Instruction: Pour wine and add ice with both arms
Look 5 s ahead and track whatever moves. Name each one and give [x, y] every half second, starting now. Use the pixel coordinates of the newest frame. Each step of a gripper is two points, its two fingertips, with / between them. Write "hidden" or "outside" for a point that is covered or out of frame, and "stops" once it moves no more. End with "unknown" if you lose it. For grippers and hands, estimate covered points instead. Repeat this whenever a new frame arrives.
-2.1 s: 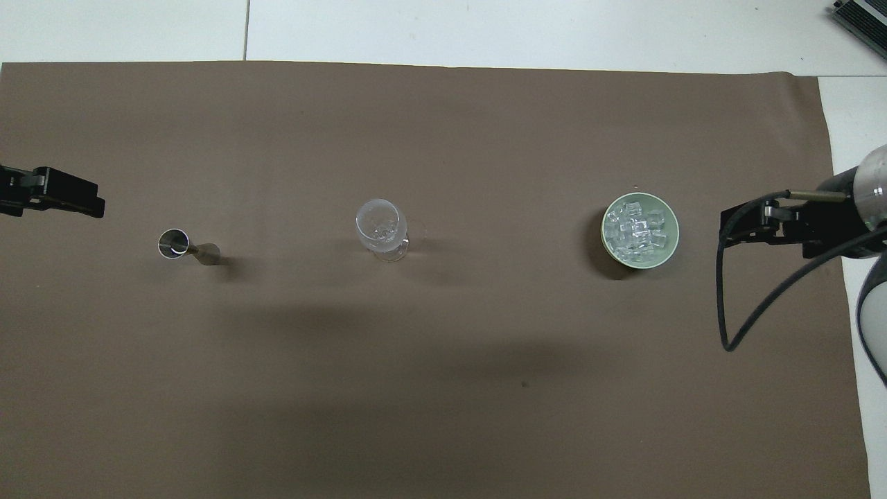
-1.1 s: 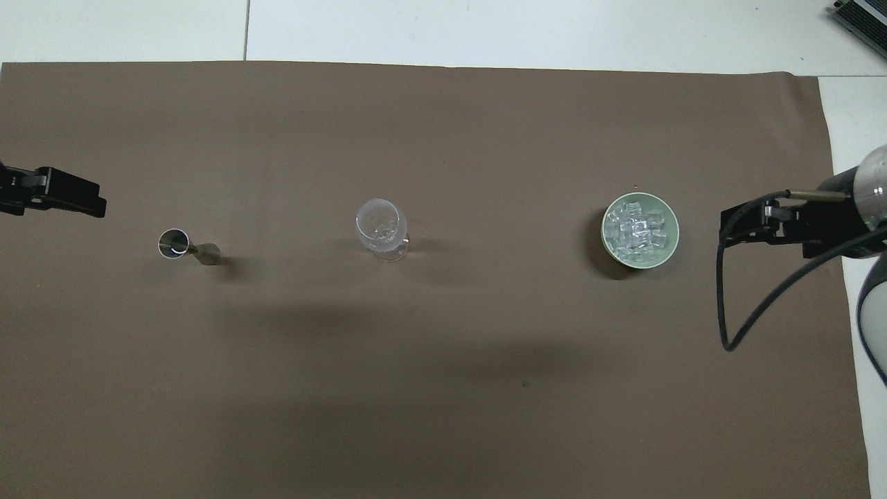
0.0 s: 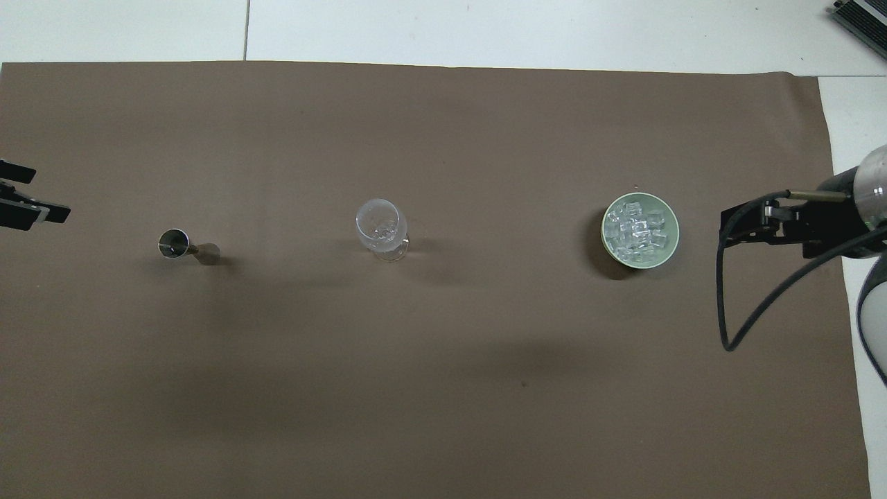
robot's left gripper: [63, 212]/[32, 176] [70, 231]/[63, 183] [109, 241]/[112, 193] [141, 259]/[149, 212] [159, 264]/[167, 217] [175, 263]/[180, 215] [182, 261]/[187, 220] [193, 264]/[197, 227] [195, 260]/[199, 232] [197, 255]/[200, 237] [199, 252]/[200, 241]

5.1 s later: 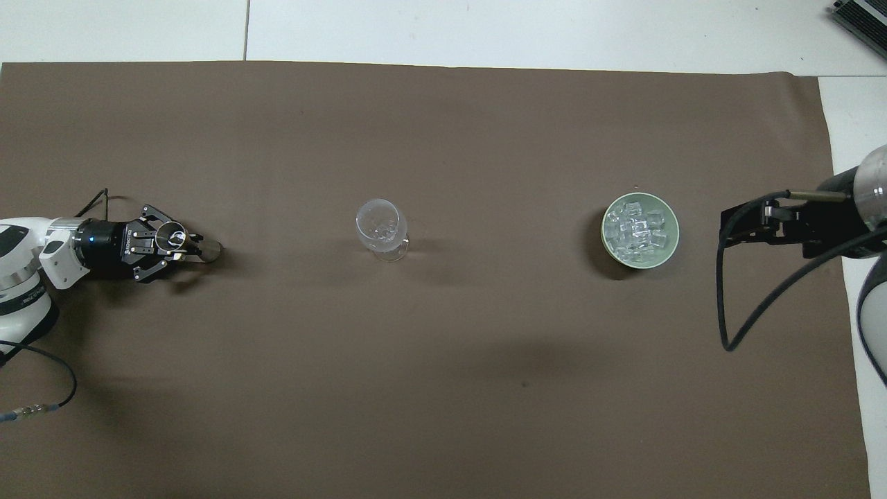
metal jigger: [186, 241] [197, 225] [228, 206] [268, 199] [301, 203] [323, 204] [331, 204] [327, 202] [321, 199] [328, 203] [336, 206]
robot's left gripper: [199, 251]/[200, 240] [212, 235]/[214, 223] [236, 216]/[238, 203] [281, 216]/[283, 203] [309, 217]/[310, 204] [336, 218]/[336, 205] [337, 214]/[337, 201] [332, 215]/[332, 201] [320, 213]/[320, 199] [326, 215]/[326, 201] [328, 219]/[328, 206]

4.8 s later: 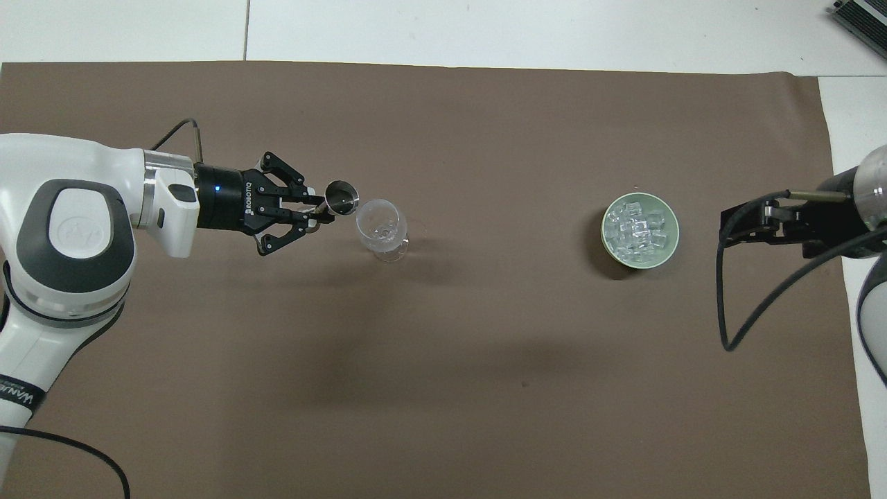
metal jigger: [334, 204] [338, 209] [339, 207] [342, 212] [341, 211] [343, 211] [349, 214] [351, 216] [350, 216] [345, 216] [342, 215]

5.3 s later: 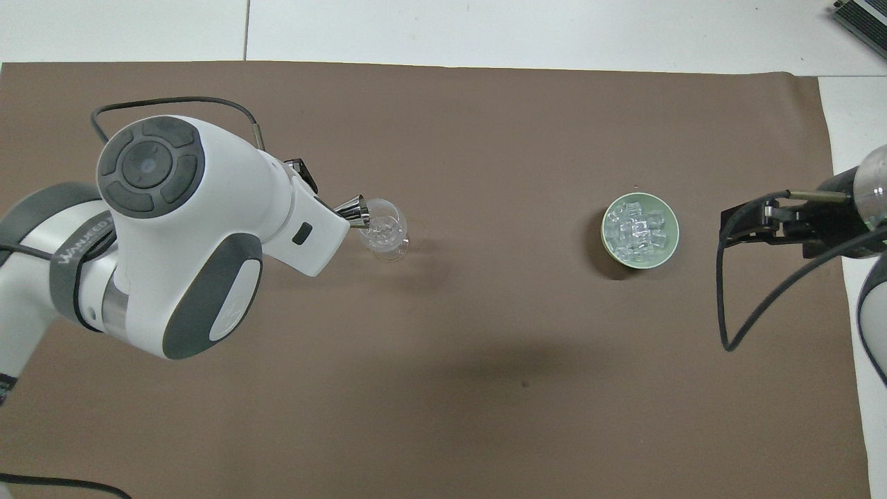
metal jigger: [342, 216] [338, 215] [342, 213] [333, 207] [277, 190] [194, 187] [168, 209] [164, 222] [165, 232] stops
robot's left gripper: [322, 228]/[320, 214] [318, 224]/[316, 210] [314, 223]/[312, 208] [305, 212]/[303, 197] [243, 187]/[242, 174] [180, 207]/[181, 195] [181, 222]/[182, 211] [173, 243]/[174, 232] [180, 239]/[181, 228] [182, 240]/[183, 230] [181, 246]/[182, 224]
robot's right gripper: [802, 251]/[723, 241] [802, 251]/[723, 241] [801, 241]/[723, 231] [797, 229]/[722, 218] [761, 227]/[693, 217] [710, 230]/[652, 222] [678, 231]/[626, 224] [663, 234]/[620, 228] [655, 235]/[617, 232] [640, 235]/[627, 234] [651, 223]/[637, 222]

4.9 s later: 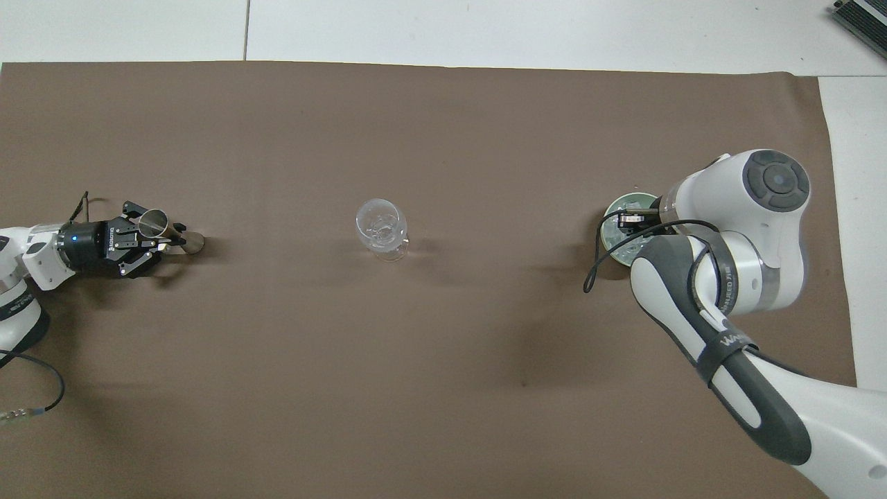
clear ice cube: [632, 220] [636, 198] [592, 191] [521, 190] [461, 188] [423, 181] [391, 177] [360, 180] [355, 197] [349, 207] hidden
robot's left gripper: [182, 243]/[182, 227] [164, 250]/[164, 208] [90, 249]/[92, 203] [84, 212]/[81, 171] [116, 189]/[80, 165] [130, 177]/[66, 179] [126, 177]/[62, 182] [119, 180]/[49, 181] [110, 178]/[32, 173] [87, 182]/[7, 180] [93, 193]/[14, 190]
robot's right gripper: [648, 227]/[635, 226] [644, 212]/[629, 212] [602, 206]/[586, 205] [539, 216]/[522, 213] [476, 220]/[460, 214] [445, 209]/[429, 203] [410, 209]/[395, 203] [381, 212]/[367, 205] [372, 236]/[357, 230] [373, 235]/[358, 229] [382, 237]/[353, 225]

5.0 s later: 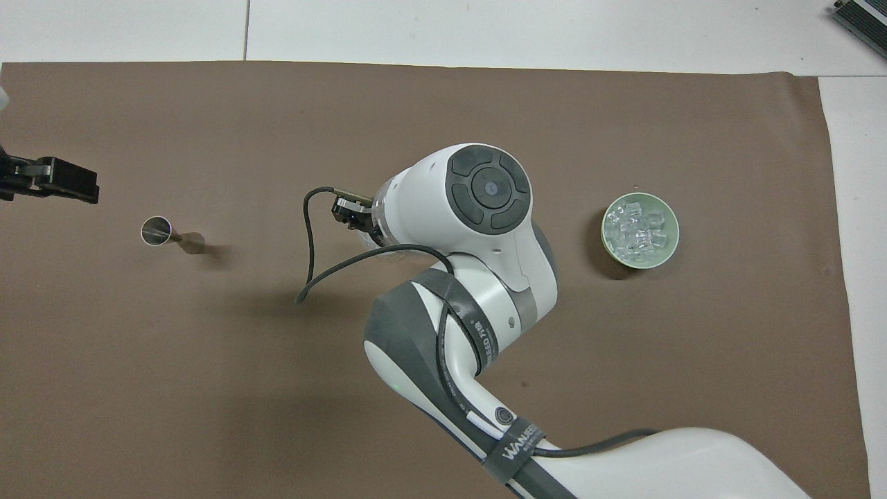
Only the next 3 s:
robot's left gripper: [93, 193]/[14, 190] [113, 192]/[39, 192] stops
robot's right gripper: [382, 237]/[353, 225] [402, 235]/[349, 214] [426, 224]/[365, 202] [531, 218]/[467, 194] [682, 233]/[609, 222] [753, 236]/[678, 227] [771, 234]/[694, 227]

